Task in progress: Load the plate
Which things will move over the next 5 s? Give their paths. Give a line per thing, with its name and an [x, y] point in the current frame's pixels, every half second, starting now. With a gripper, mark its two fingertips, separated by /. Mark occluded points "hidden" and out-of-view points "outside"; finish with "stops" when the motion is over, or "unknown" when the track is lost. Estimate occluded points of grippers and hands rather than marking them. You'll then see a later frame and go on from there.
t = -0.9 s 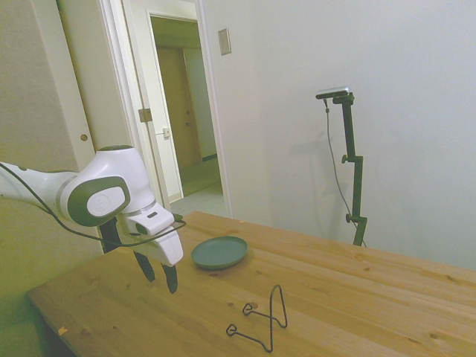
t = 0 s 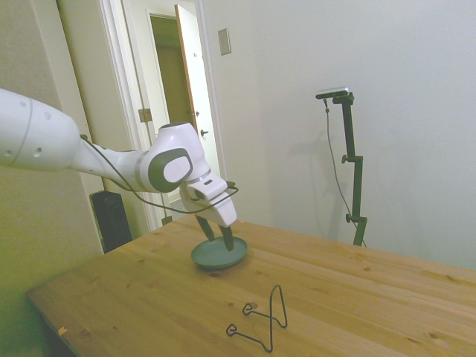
green plate: [219, 252] [219, 252] [219, 252] [219, 252] [219, 252] [219, 252] [217, 252] [216, 251] [217, 239] [214, 223] [218, 220]
gripper: [234, 245]/[217, 237] [243, 248]/[227, 239] [246, 257]/[231, 245] [247, 265]/[231, 252] [243, 266]/[228, 252] [240, 265]/[230, 255] [237, 262]/[234, 259] [236, 258]/[236, 258] [233, 236]/[233, 236] [230, 208]/[230, 208] [235, 193]/[235, 193]

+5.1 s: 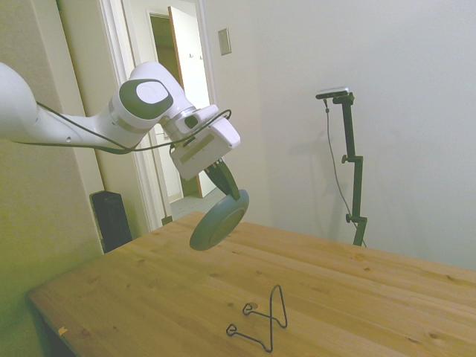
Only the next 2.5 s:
green plate: [219, 219] [243, 257] [251, 279] [254, 289] [254, 293] [256, 295]
gripper: [236, 195]/[236, 195] [254, 223]/[254, 223] [263, 243]/[263, 243] [266, 255]/[266, 255] [266, 255]/[265, 256] [256, 237]/[247, 245]

